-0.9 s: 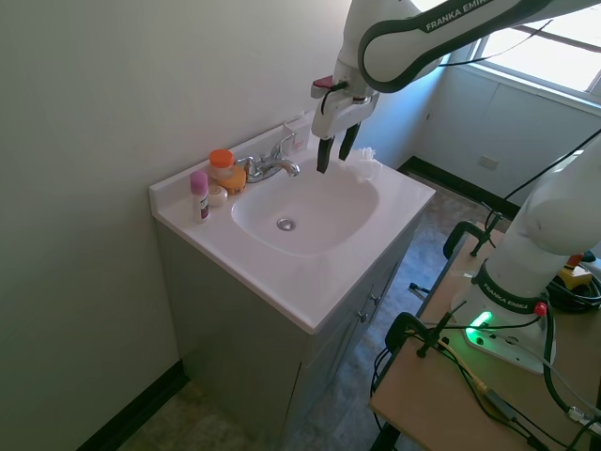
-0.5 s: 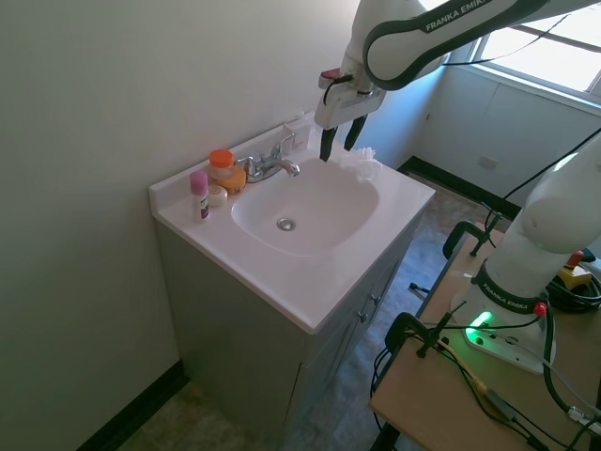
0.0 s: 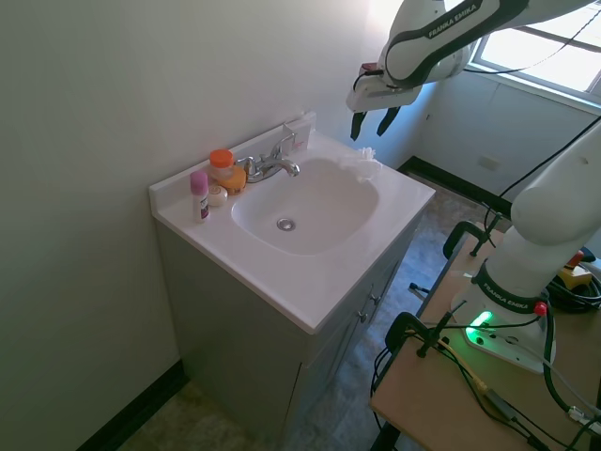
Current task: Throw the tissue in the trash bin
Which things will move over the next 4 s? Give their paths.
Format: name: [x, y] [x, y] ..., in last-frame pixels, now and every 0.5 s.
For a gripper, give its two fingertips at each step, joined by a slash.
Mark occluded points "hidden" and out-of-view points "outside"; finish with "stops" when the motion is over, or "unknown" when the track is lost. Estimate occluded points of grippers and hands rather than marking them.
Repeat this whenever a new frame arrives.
crumpled white tissue: [362, 164] [362, 164] [359, 165] [352, 165] [348, 167] [348, 167] [363, 161] [378, 154] [387, 150]
robot gripper: [354, 141]/[379, 136] [354, 153]/[380, 149] [347, 162]/[371, 158] [341, 165]/[363, 160] [340, 162]/[354, 158] [343, 157]/[350, 156] [360, 151]/[365, 150] [377, 144]/[381, 144] [387, 140]/[391, 141]

